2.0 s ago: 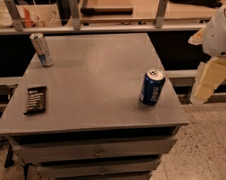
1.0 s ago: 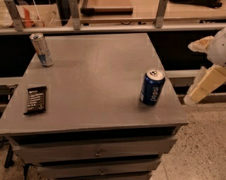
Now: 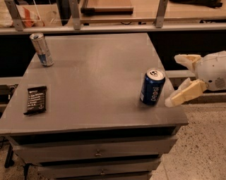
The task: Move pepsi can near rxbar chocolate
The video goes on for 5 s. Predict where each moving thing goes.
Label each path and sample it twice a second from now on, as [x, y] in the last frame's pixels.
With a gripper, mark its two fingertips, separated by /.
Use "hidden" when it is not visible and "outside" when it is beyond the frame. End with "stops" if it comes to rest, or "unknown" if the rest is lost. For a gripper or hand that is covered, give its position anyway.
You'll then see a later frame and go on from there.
blue pepsi can: [152, 87] [152, 87] [152, 87] [152, 87] [152, 87] [153, 85] [155, 80] [142, 79] [129, 78] [115, 77] [96, 77]
robot gripper: [168, 103]/[176, 58] [162, 104]/[171, 61] [157, 104]/[165, 62] [154, 102]/[161, 65] [148, 93]/[155, 72] [148, 89]/[155, 71] [151, 84]/[158, 66] [138, 83]/[144, 65] [125, 81]/[131, 63] [110, 80]/[116, 62] [91, 80]/[96, 62]

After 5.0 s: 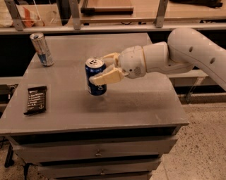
blue pepsi can: [96, 77] [84, 75] [81, 75] [73, 78] [65, 80] [59, 82] [55, 83] [55, 83] [54, 83] stops
robot gripper: [91, 80]/[96, 62] [79, 78]/[84, 60] [76, 78]/[80, 60] [68, 81]/[72, 63] [61, 84]/[65, 66] [55, 86]/[58, 68] [51, 87]/[54, 69] [50, 87]/[53, 69] [49, 87]/[52, 69] [52, 94]/[52, 64] [58, 98]/[55, 59]

